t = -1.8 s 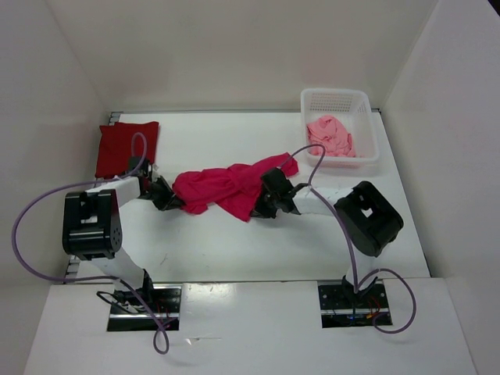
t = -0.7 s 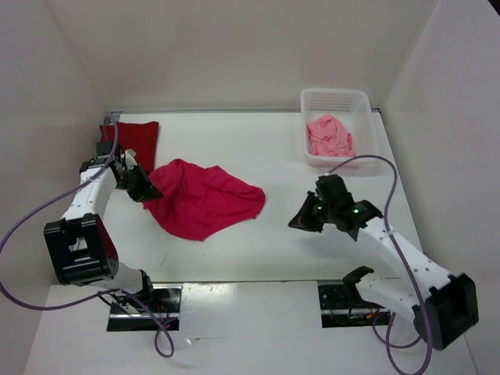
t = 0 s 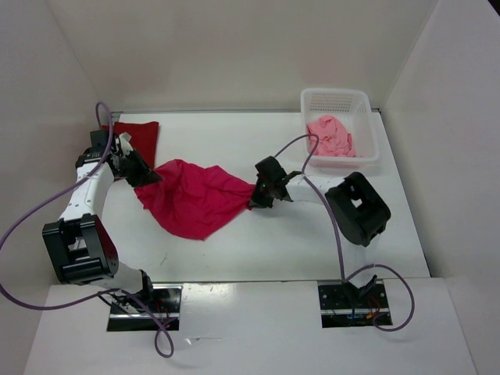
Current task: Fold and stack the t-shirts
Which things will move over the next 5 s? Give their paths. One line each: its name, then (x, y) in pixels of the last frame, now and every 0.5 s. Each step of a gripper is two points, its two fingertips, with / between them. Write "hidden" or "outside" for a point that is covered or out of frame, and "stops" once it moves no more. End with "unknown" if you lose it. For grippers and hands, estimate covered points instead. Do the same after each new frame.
crimson t-shirt: (194, 198) (196, 194) (207, 188) (224, 179) (233, 175) (234, 174) (234, 173) (234, 172) (233, 120) (227, 92) (217, 98)
white plastic basket: (339, 127) (339, 127) (344, 127) (352, 127) (357, 128) stops
light pink t-shirt: (330, 138) (330, 138) (336, 138) (346, 138) (353, 139) stops
robot's left gripper: (161, 179)/(161, 179) (163, 180)/(163, 180) (167, 180)/(167, 180) (165, 177)/(165, 177) (168, 183)/(169, 182) (170, 181)/(170, 181) (171, 181)/(171, 180) (173, 178)/(173, 178) (169, 80)/(169, 80) (170, 109)/(170, 109) (180, 104)/(180, 104)
robot's right gripper: (250, 204)/(250, 204) (277, 144)/(285, 149) (233, 212)/(244, 215) (260, 185)/(260, 185) (264, 163)/(273, 166) (212, 212)/(223, 213) (209, 211)/(220, 212) (219, 208)/(219, 208) (291, 56)/(291, 56) (280, 161)/(280, 161) (273, 136)/(273, 136)

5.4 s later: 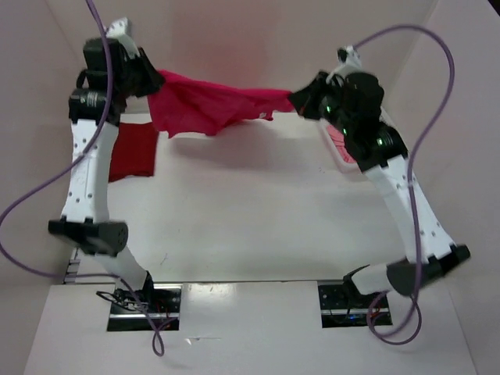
crimson t-shirt: (209, 102) (236, 167) (234, 170) (233, 170) (233, 170) (233, 176) (234, 177) (231, 164) (231, 166) (229, 177) (234, 119)
robot's left gripper: (163, 81)/(166, 80) (167, 198)/(185, 191) (156, 213)/(163, 204) (162, 209)/(163, 206) (142, 182)/(142, 182) (148, 187)/(148, 187) (151, 190)/(151, 190) (171, 180)/(171, 180) (112, 72)/(112, 72) (123, 76)/(123, 76) (144, 88)/(144, 88)
robot's right gripper: (289, 96)/(289, 96) (298, 214)/(298, 214) (297, 216)/(297, 216) (297, 218)/(297, 218) (289, 236)/(294, 239) (277, 249)/(284, 254) (272, 252)/(276, 256) (274, 215)/(274, 215) (338, 89)/(338, 89) (326, 54)/(326, 54) (309, 61)/(309, 61)

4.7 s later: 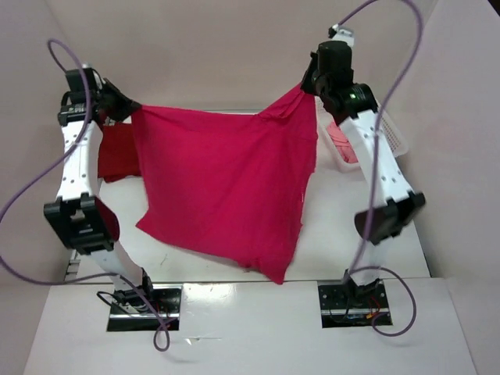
crimson t-shirt: (228, 181) (239, 75) (224, 123) (232, 168) (234, 176) (235, 167) (248, 138) (251, 134) (232, 142) (222, 91) (222, 120)
robot's left gripper: (139, 105)/(139, 105) (131, 61)/(131, 61) (136, 110)/(136, 110) (145, 205)/(145, 205) (147, 205)/(147, 205) (158, 180)/(158, 180) (135, 120)/(135, 120) (109, 68)/(109, 68) (130, 94)/(130, 94) (115, 60)/(115, 60) (132, 125)/(132, 125)
robot's right gripper: (307, 78)/(307, 78) (325, 26)/(325, 26) (318, 119)/(318, 119) (315, 204)/(315, 204) (311, 225)/(311, 225) (300, 164)/(300, 164) (335, 106)/(335, 106) (422, 50)/(422, 50) (309, 68)/(309, 68) (321, 29)/(321, 29) (321, 138)/(321, 138)

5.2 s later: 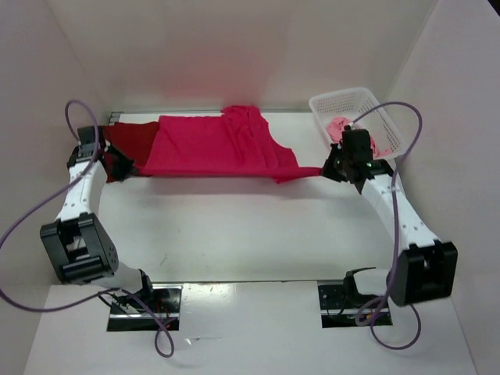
crimson t-shirt: (223, 148) (230, 174) (230, 175) (230, 172) (230, 171) (230, 171) (230, 171) (230, 173) (233, 183) (234, 192) (234, 192)
robot's left gripper: (137, 170)/(137, 170) (142, 209)/(142, 209) (148, 205)/(148, 205) (150, 185)/(150, 185) (145, 187)/(151, 179) (149, 219)/(153, 213) (150, 213)/(153, 206) (152, 207)/(152, 207) (152, 219)/(152, 219) (151, 235)/(157, 215) (177, 205)/(177, 205)
robot's right gripper: (322, 172)/(322, 172) (320, 220)/(320, 220) (313, 212)/(313, 212) (304, 170)/(304, 170) (302, 168)/(308, 172) (310, 206)/(314, 209) (307, 210)/(313, 214) (311, 205)/(311, 205) (323, 215)/(323, 215) (325, 211)/(331, 220) (290, 211)/(295, 215)

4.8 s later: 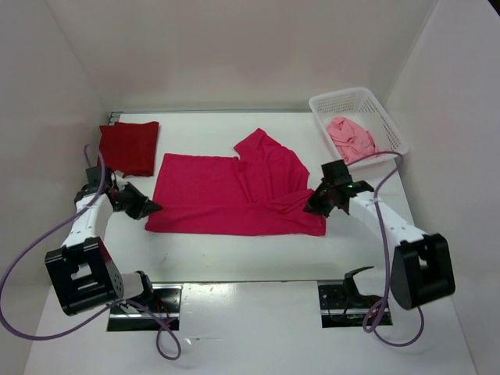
crimson t-shirt: (234, 192) (234, 192) (234, 192) (234, 192) (234, 192) (234, 192) (233, 194) (233, 202) stops
robot's left gripper: (162, 207)/(162, 207) (208, 214)/(208, 214) (207, 215)/(207, 215) (203, 215)/(203, 214) (201, 212)/(202, 211) (196, 212)/(198, 211) (186, 223)/(187, 222) (178, 222)/(183, 215) (162, 171)/(166, 166) stops
robot's right gripper: (304, 209)/(304, 209) (281, 210)/(289, 215) (277, 207)/(284, 211) (277, 196)/(277, 196) (266, 186)/(266, 186) (276, 193)/(278, 194) (282, 218)/(282, 218) (293, 228)/(296, 230) (267, 172)/(267, 172) (255, 137)/(263, 139) (253, 137)/(263, 139)

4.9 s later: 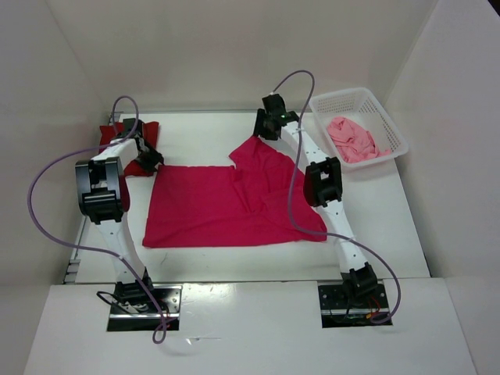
crimson t-shirt: (233, 202) (233, 202) (236, 199) (239, 193) (239, 197) (240, 206) stops
robot's left gripper: (158, 170)/(163, 165) (162, 167)/(162, 167) (161, 167)/(161, 167) (162, 167)/(162, 167) (157, 157)/(157, 157) (149, 184)/(149, 184) (152, 206)/(156, 202) (173, 199)/(179, 193) (171, 220)/(176, 215) (166, 200)/(171, 194) (171, 206)/(176, 200)
robot's right gripper: (254, 136)/(264, 138) (253, 139)/(254, 140) (273, 134)/(273, 134) (288, 136)/(288, 136) (302, 149)/(302, 149) (315, 182)/(315, 182) (318, 200)/(322, 203) (291, 194)/(295, 195) (282, 193)/(290, 196) (285, 197)/(285, 197) (277, 209)/(277, 209)

